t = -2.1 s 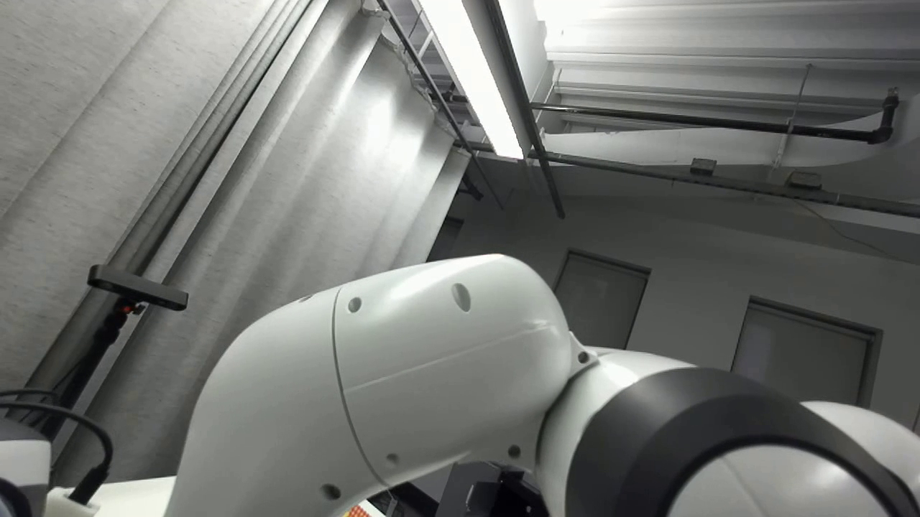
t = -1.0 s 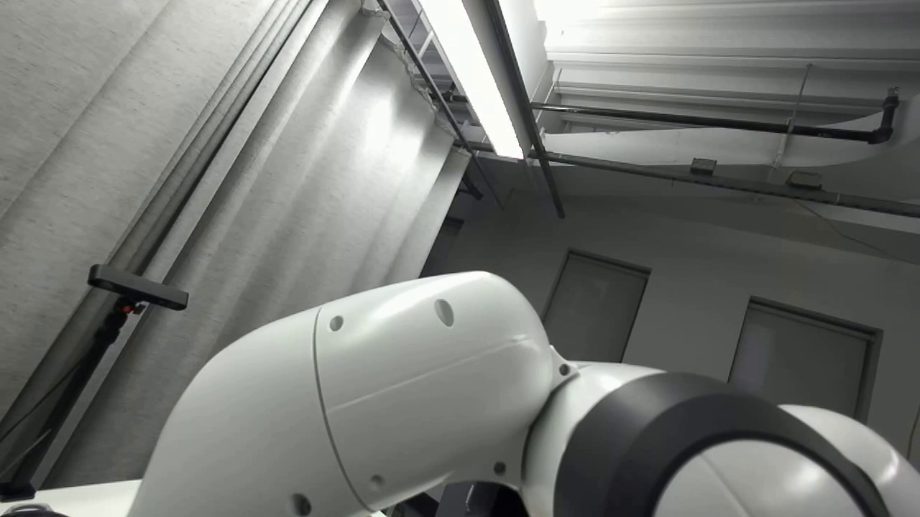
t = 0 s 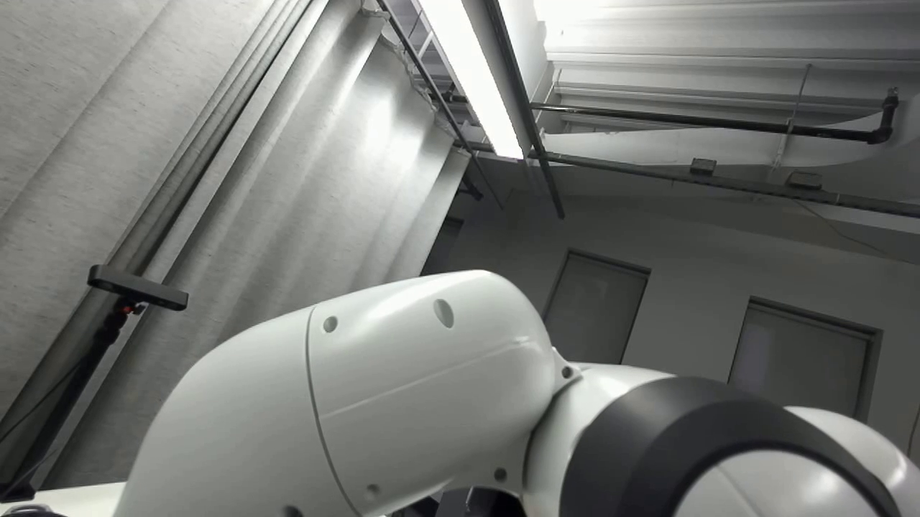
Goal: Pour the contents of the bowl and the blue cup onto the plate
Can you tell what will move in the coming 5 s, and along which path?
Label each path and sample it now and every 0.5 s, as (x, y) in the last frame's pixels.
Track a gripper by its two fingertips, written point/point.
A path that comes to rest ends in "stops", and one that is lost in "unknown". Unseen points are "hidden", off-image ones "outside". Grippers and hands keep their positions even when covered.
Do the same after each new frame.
gripper: outside outside outside (318, 485)/(316, 485) (390, 494)/(388, 493) outside outside outside outside outside outside

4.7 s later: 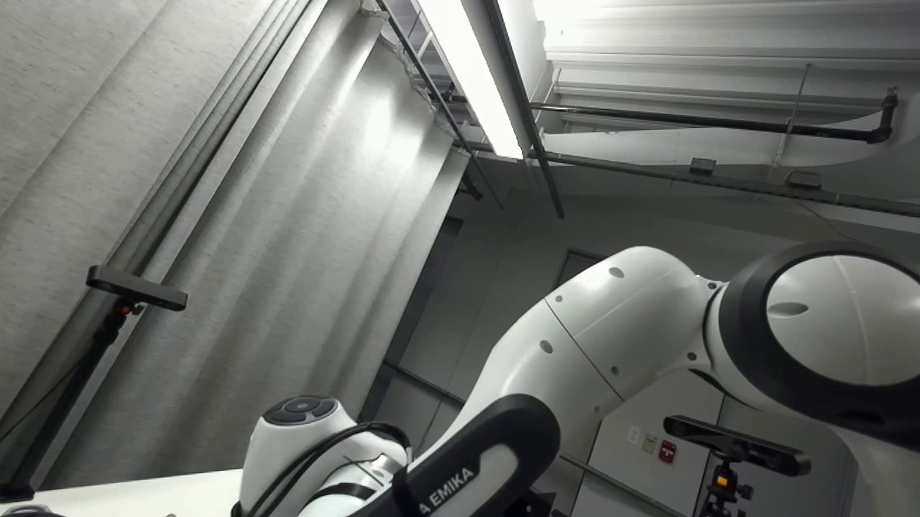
gripper: outside outside outside outside outside outside outside outside outside outside (163, 503)/(159, 506)

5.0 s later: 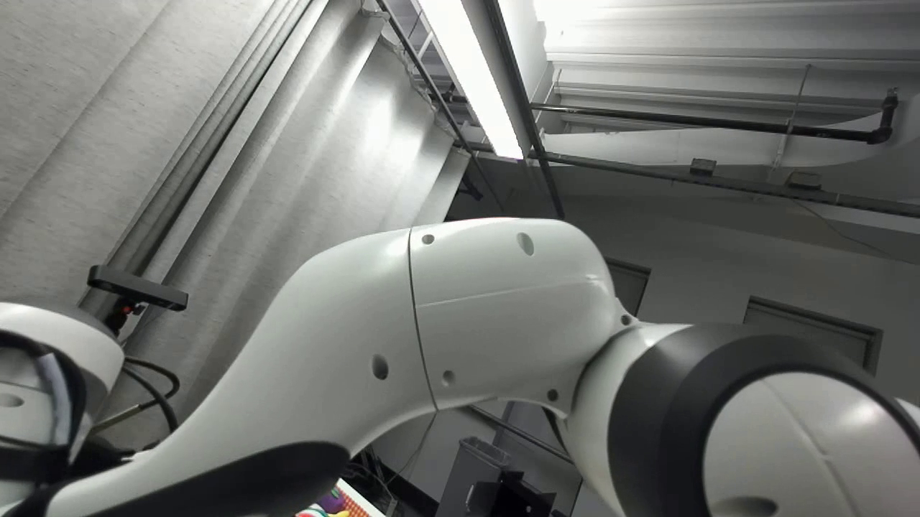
blue cup: hidden hidden (175, 435) (182, 410) (188, 385) hidden hidden hidden (252, 475) (252, 508) hidden
gripper: (163, 503)/(159, 506) (186, 446)/(183, 449) (188, 389)/(186, 391) (183, 352)/(181, 354) (186, 335)/(185, 337) (197, 355)/(195, 357) (190, 419)/(188, 420) (213, 467)/(210, 468) (274, 454)/(271, 454) (287, 501)/(284, 501) outside

